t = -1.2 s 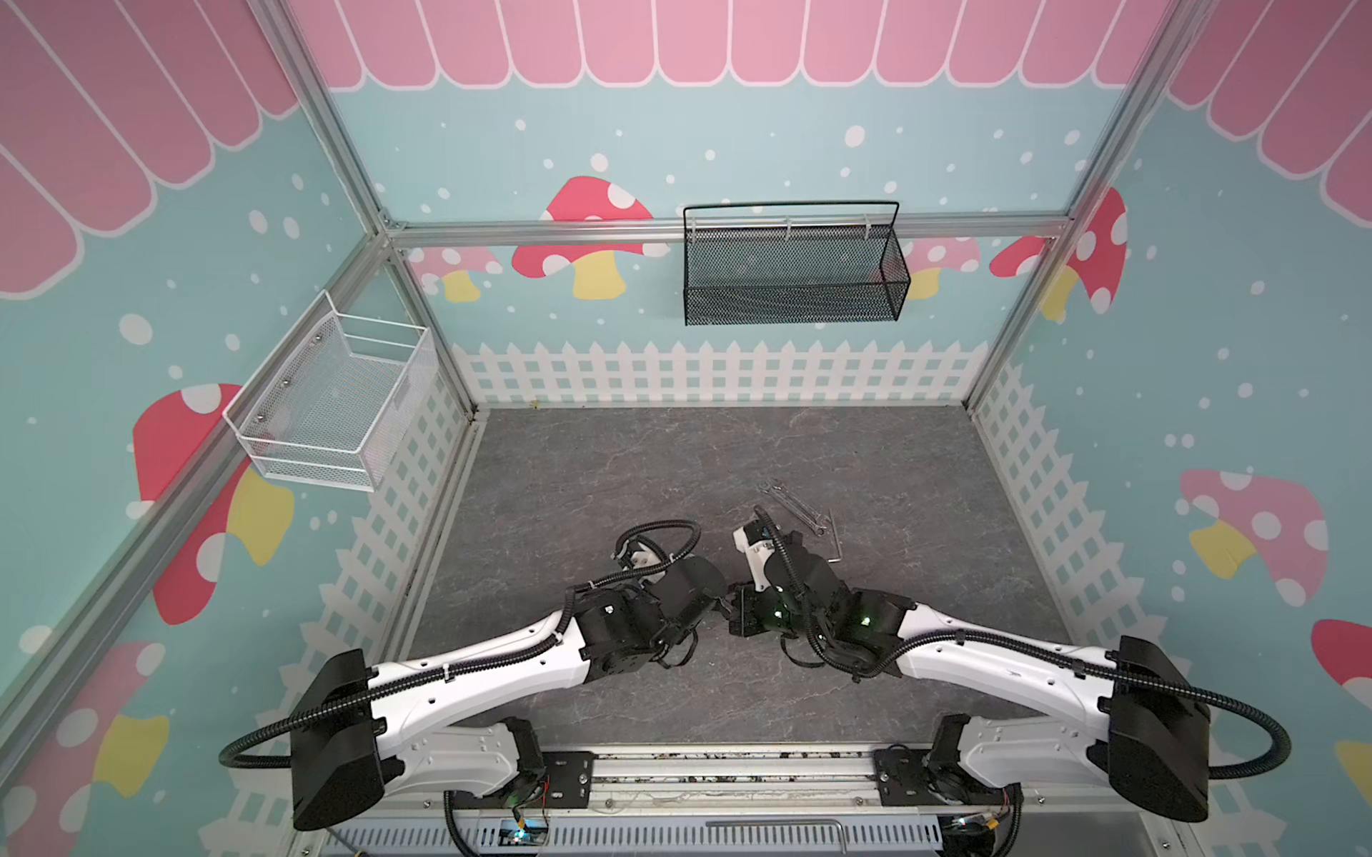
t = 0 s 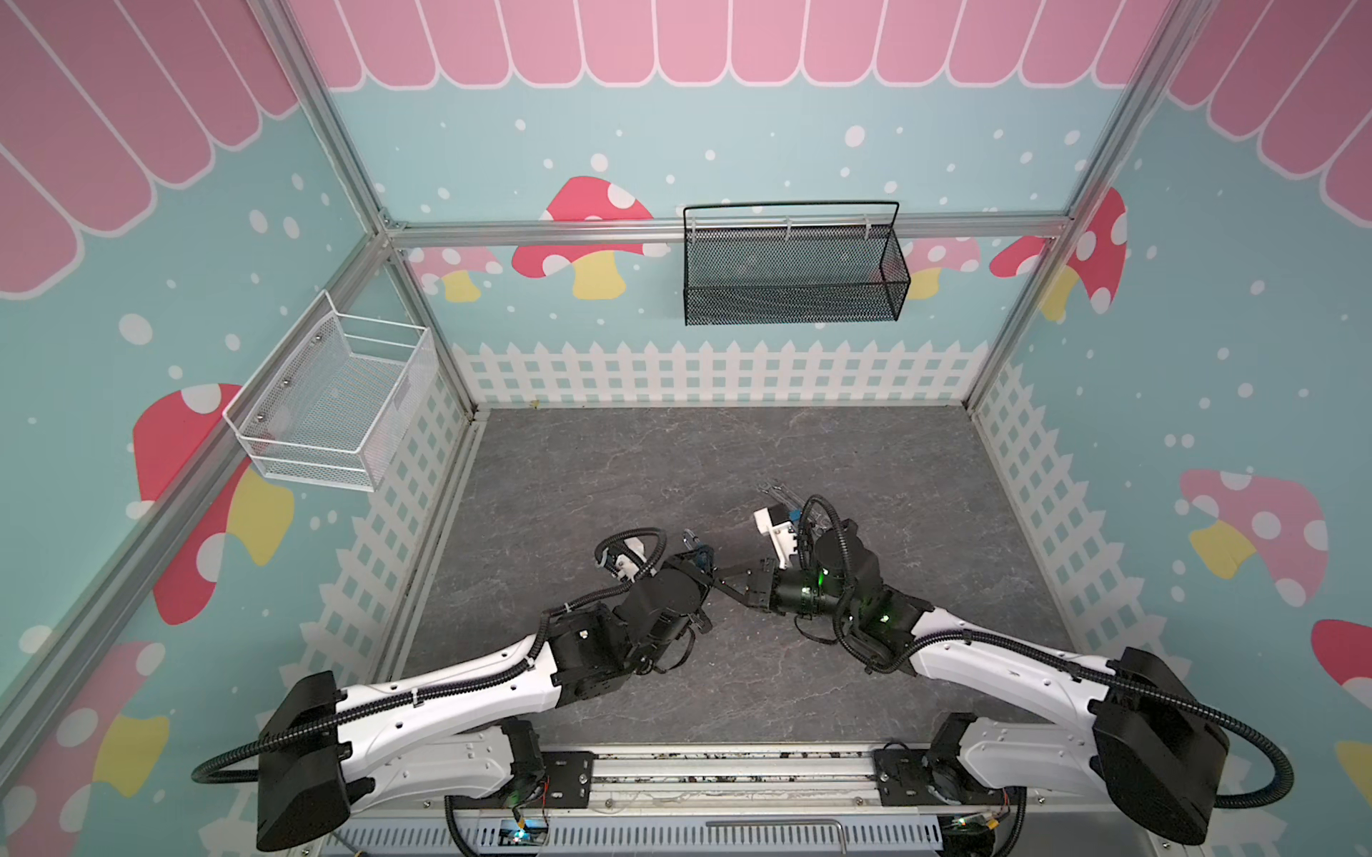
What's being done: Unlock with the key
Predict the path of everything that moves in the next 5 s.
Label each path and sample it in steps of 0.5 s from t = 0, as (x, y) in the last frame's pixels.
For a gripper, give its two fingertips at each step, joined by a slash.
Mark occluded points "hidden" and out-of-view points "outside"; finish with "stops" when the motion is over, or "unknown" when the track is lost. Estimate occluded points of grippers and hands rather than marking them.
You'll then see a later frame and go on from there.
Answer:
larger blue padlock with key: (699, 557) (702, 558) (705, 561) (699, 570) (729, 593) stops
robot's left gripper: (705, 568)/(712, 554) (709, 564)/(716, 551) (707, 569)/(718, 559) (688, 570)/(705, 570) (718, 598)/(733, 609) (736, 593)/(750, 607) stops
robot's right gripper: (709, 579)/(709, 579) (714, 576)/(715, 576) (727, 577)/(737, 574) (757, 577)/(783, 565) (764, 562)/(801, 544) (747, 560)/(784, 539) (753, 565)/(792, 541) (758, 570)/(794, 544) (765, 577)/(799, 550) (762, 571)/(797, 545) (762, 590)/(793, 563)

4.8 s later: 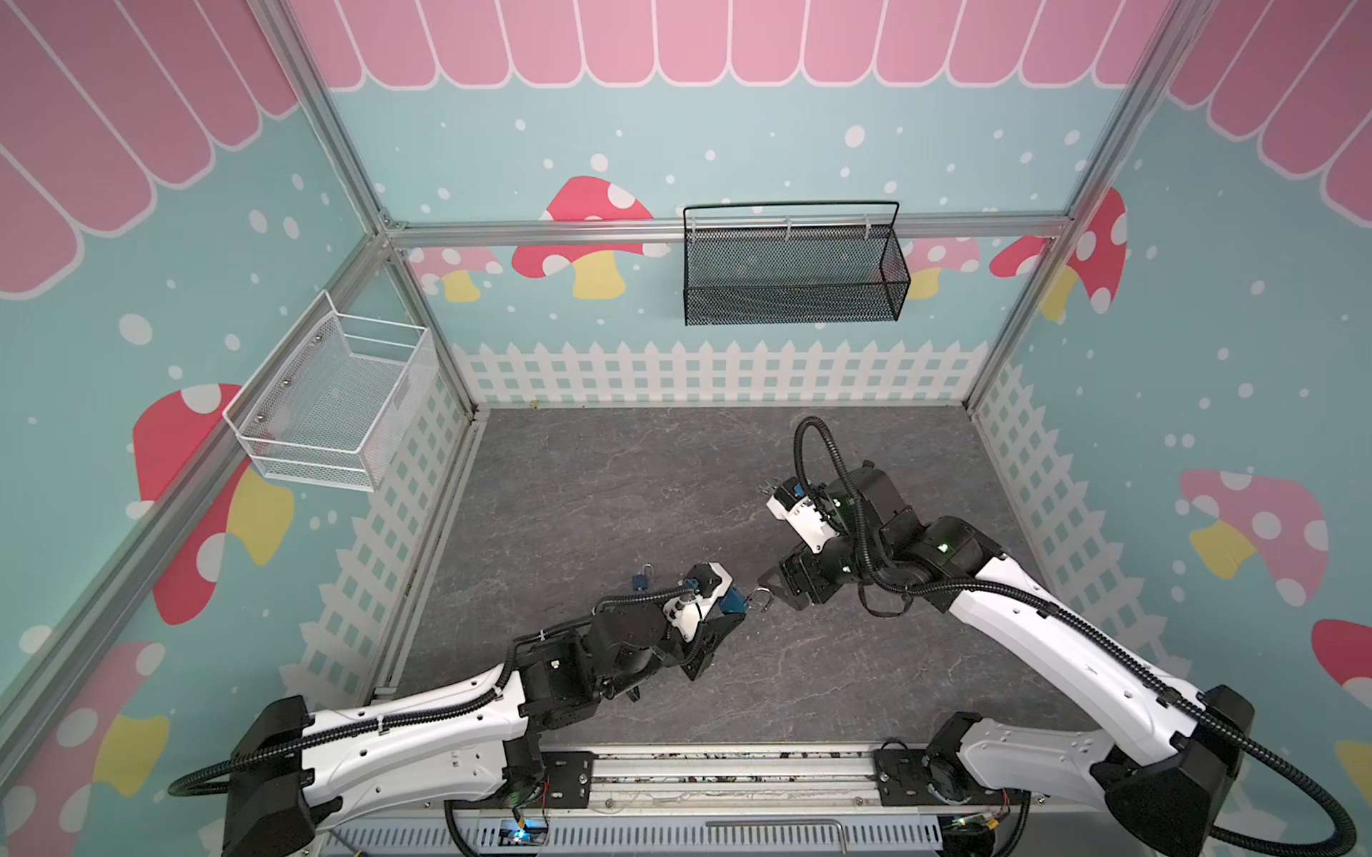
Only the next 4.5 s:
larger blue padlock with key: (735, 602) (737, 596) (750, 576) hidden hidden hidden (757, 602) stops
robot's left gripper: (728, 598)/(741, 613) (727, 593)/(741, 607) (742, 584)/(759, 588) (751, 599)/(767, 600) (749, 605)/(765, 605) (745, 604)/(771, 601) (639, 516)/(693, 501) (511, 535)/(564, 523) (518, 514)/(570, 505) (518, 511)/(570, 502)
robot's right gripper: (761, 583)/(793, 556) (778, 577)/(814, 552) (823, 556)/(867, 551) (839, 560)/(879, 566) (837, 558)/(874, 565) (838, 557)/(873, 564) (876, 520)/(927, 533) (904, 529)/(959, 541) (885, 522)/(940, 521) (883, 520)/(938, 517)

